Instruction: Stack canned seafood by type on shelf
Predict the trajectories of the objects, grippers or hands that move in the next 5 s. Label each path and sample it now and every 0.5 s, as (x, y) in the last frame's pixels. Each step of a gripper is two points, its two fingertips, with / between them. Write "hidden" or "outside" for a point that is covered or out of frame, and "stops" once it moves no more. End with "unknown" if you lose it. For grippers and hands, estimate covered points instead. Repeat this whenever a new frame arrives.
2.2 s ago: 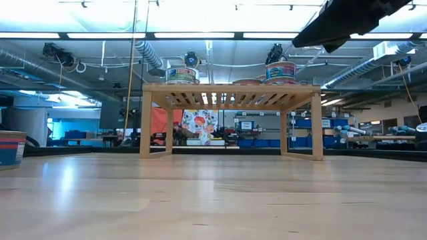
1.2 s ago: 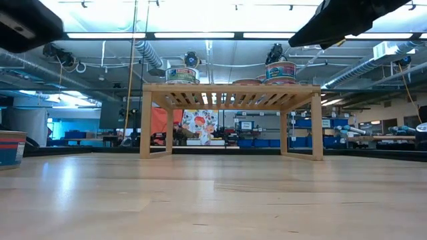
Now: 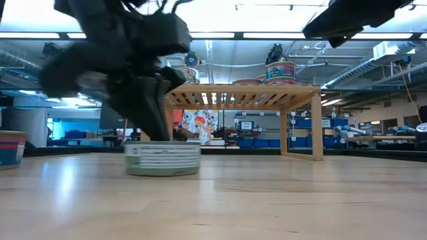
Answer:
green-labeled tuna can: (163, 159) (174, 157) (178, 157) (179, 157) (195, 158) (215, 145) (232, 139) (238, 140) stops
robot's left gripper: (163, 144)/(163, 144) (178, 128)/(177, 128) (169, 146)/(170, 146) (173, 146)/(173, 146) (195, 147)/(195, 147) (188, 163)/(188, 163) (191, 157)/(191, 157) (198, 140)/(198, 140) (184, 127)/(184, 128) (178, 129)/(178, 129) (178, 129)/(178, 129)
robot's right gripper: (305, 35)/(304, 35) (312, 37)/(311, 38) (312, 37)/(311, 38) (311, 36)/(311, 37) (326, 27)/(323, 29) (255, 109)/(254, 109) (245, 108)/(245, 108) (251, 99)/(254, 99) (224, 116)/(252, 114) (223, 126)/(253, 126) (226, 130)/(248, 130)

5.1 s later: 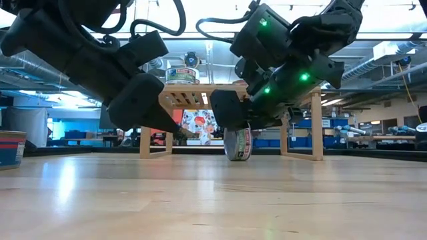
green-labeled tuna can: (238, 140) (228, 122) (225, 97) (221, 72) (220, 60) (223, 65) (225, 70) (226, 71) stops
robot's right gripper: (228, 131)/(246, 130) (224, 111)/(231, 108) (215, 22)/(220, 16) (217, 46)/(217, 39) (223, 58)/(221, 51) (224, 65)/(222, 58) (225, 68)/(224, 62) (227, 70)/(225, 63) stops

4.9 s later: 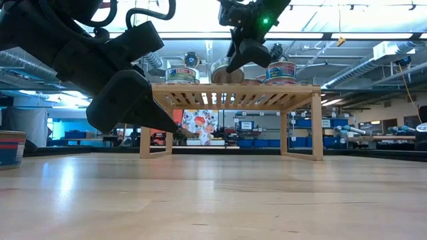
green-labeled tuna can: (228, 73) (228, 77) (224, 77) (220, 76) (220, 79) (221, 83) (219, 83) (216, 85) stops
robot's left gripper: (176, 129)/(176, 129) (176, 129)/(176, 129) (177, 128)/(177, 128) (177, 128)/(177, 128) (177, 129)/(177, 129) (177, 129)/(177, 129) (179, 129)/(179, 129) (178, 131)/(178, 131) (178, 131)/(178, 131) (177, 132)/(177, 132) (185, 129)/(185, 129)
robot's right gripper: (228, 71)/(226, 65) (228, 76)/(227, 71) (224, 75)/(223, 69) (219, 73)/(219, 65) (218, 73)/(219, 67) (217, 67)/(218, 67) (224, 77)/(224, 77) (218, 84)/(218, 84) (220, 86)/(220, 86) (219, 63)/(219, 63) (295, 66)/(295, 67)

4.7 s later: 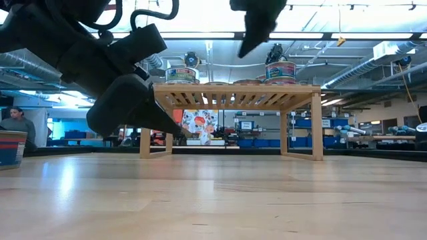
green-labeled tuna can: hidden hidden hidden hidden hidden (313, 160) (312, 161) (312, 161) (309, 160) (305, 160) (296, 146)
robot's left gripper: (178, 131)/(178, 131) (188, 130)/(188, 130) (213, 111)/(213, 111) (216, 111)/(216, 111) (213, 119)/(213, 119) (215, 105)/(215, 105) (215, 108)/(215, 108) (222, 113)/(222, 113) (267, 138)/(267, 138) (288, 144)/(288, 144) (286, 155)/(286, 155)
robot's right gripper: (237, 58)/(237, 58) (392, 72)/(392, 72) outside outside (342, 160)/(342, 160) (295, 147)/(295, 147) (290, 107)/(289, 108) (324, 109)/(324, 109) (391, 148)/(390, 148) (350, 170)/(349, 170) (331, 146)/(330, 146)

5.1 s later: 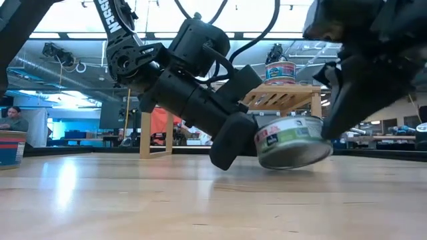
green-labeled tuna can: (294, 143) (282, 136) (261, 135) (241, 136) (238, 137) (240, 137) (239, 137) (238, 137) (238, 137) (241, 137) (246, 136)
robot's left gripper: (285, 156)/(285, 156) (277, 165)/(277, 165) (264, 163)/(264, 163) (253, 162)/(253, 162) (249, 159)/(249, 159) (247, 159)/(247, 159) (212, 118)/(212, 118) (203, 85)/(203, 76) (221, 105)/(236, 106) (217, 115)/(237, 115) (225, 114)/(234, 116)
robot's right gripper: (326, 139)/(325, 139) (307, 116)/(307, 116) (286, 111)/(286, 111) (275, 114)/(274, 114) (273, 115)/(273, 115) (275, 116)/(273, 115) (271, 89)/(265, 90) (294, 72)/(285, 74) (302, 74)/(293, 74) stops

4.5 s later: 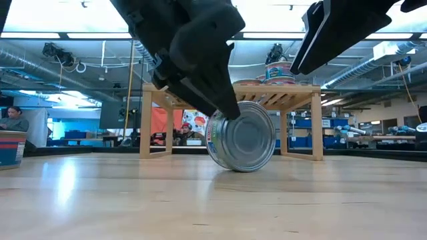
green-labeled tuna can: (241, 137) (246, 136) (250, 135) (244, 136) (242, 137) (243, 137) (246, 137) (245, 131) (237, 100) (230, 68) (223, 57)
robot's left gripper: (217, 115)/(237, 115) (225, 114)/(234, 116) (232, 107)/(237, 112) (233, 73)/(234, 76) (234, 79)/(224, 89) (254, 86)/(234, 98) (257, 106)/(236, 117) (251, 117)/(233, 127) (242, 114)/(231, 122) (234, 29)/(233, 36) (215, 48)/(217, 54)
robot's right gripper: (303, 73)/(294, 74) (303, 73)/(294, 73) (311, 71)/(299, 71) (322, 70)/(310, 71) (308, 63)/(299, 68) (322, 57)/(309, 64) (330, 62)/(314, 66) (331, 63)/(315, 67) (344, 68)/(325, 71) (370, 72)/(348, 73) (368, 72)/(347, 73)

